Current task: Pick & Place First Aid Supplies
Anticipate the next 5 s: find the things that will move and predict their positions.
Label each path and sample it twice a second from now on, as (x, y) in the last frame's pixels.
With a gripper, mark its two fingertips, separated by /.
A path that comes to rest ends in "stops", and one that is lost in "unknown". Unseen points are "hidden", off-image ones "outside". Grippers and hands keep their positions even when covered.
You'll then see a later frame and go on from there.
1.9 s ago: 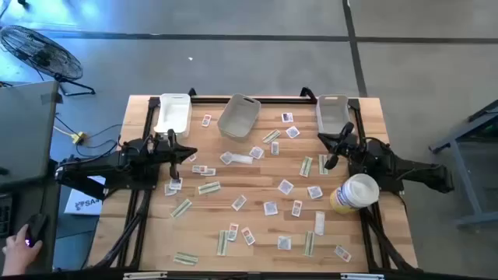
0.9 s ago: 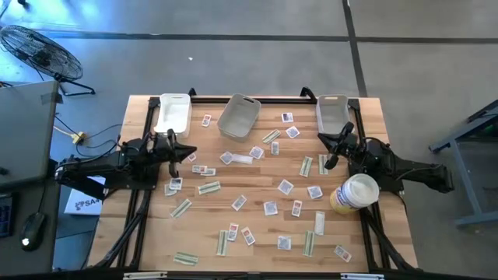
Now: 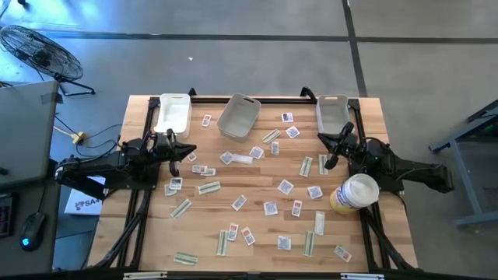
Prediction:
robot's right gripper: (317, 135)/(317, 135) (317, 135)/(317, 135) (317, 135)/(317, 134) (322, 127)/(322, 127) (311, 138)/(311, 137) (287, 142)/(287, 141) (267, 147)/(270, 142) (263, 143)/(266, 137) (263, 145)/(265, 141) (265, 144)/(267, 140) (267, 142)/(268, 141)

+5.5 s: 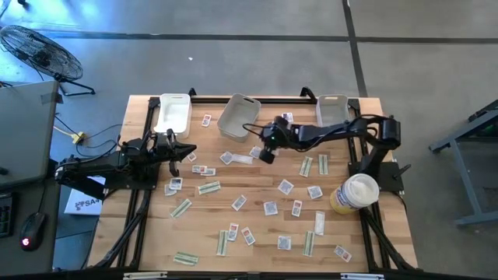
robot's right gripper: (260, 139)/(260, 139) (231, 122)/(231, 122) (239, 124)/(240, 122) (228, 137)/(231, 128) (239, 136)/(242, 126) (248, 128)/(252, 118) (248, 135)/(252, 125) (279, 176)/(282, 165) (306, 181)/(311, 172) (306, 159)/(306, 152) (308, 160)/(308, 153)

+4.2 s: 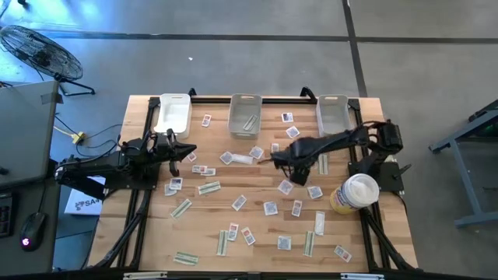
robot's right gripper: (306, 166)/(309, 158) (304, 158)/(304, 151) (309, 159)/(308, 153) (305, 159)/(305, 154) (305, 158)/(305, 155) (308, 156)/(309, 151) (309, 158)/(309, 152) (308, 157)/(309, 152) (304, 158)/(304, 154) (303, 157)/(303, 156) (296, 153)/(296, 153)

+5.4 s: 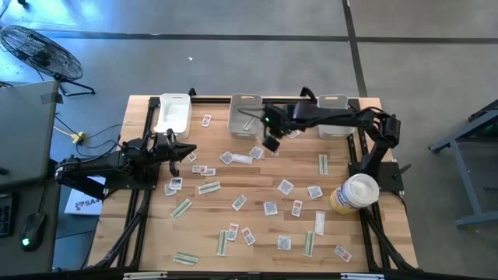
green striped bandage: (264, 136) hidden hidden hidden (251, 124) stops
square alcohol wipe packet: (226, 158) (226, 158) (226, 158) (226, 158) (226, 158) (226, 158) (229, 160) (232, 164) hidden hidden (233, 166)
robot's right gripper: (271, 130)/(271, 130) (251, 113)/(251, 113) (251, 119)/(251, 116) (240, 140)/(242, 132) (234, 161)/(235, 155) (237, 165)/(238, 161) (238, 181)/(238, 176) (234, 182)/(235, 176) (237, 178)/(238, 174) (238, 179)/(238, 179) (227, 134)/(228, 134)

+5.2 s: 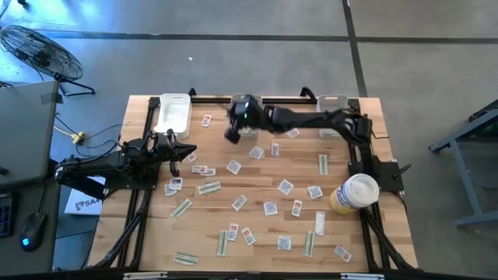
robot's right gripper: (227, 115)/(227, 115) (236, 119)/(237, 117) (238, 135)/(242, 127) (274, 192)/(277, 183) (296, 228)/(299, 218) (308, 248)/(310, 238) (309, 265)/(309, 256) (304, 258)/(304, 250) (306, 260)/(306, 252) (306, 256)/(306, 253) (304, 251)/(304, 251)

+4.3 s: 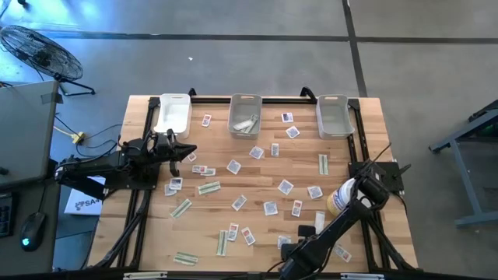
robot's right gripper: (307, 258)/(307, 252) (307, 254)/(307, 254) (292, 233)/(292, 233) (259, 180)/(259, 180) (239, 120)/(239, 120) (247, 124)/(248, 123) (249, 126)/(250, 123) (274, 171)/(275, 165) (311, 221)/(313, 213) (323, 214)/(324, 207) (321, 214)/(322, 209)

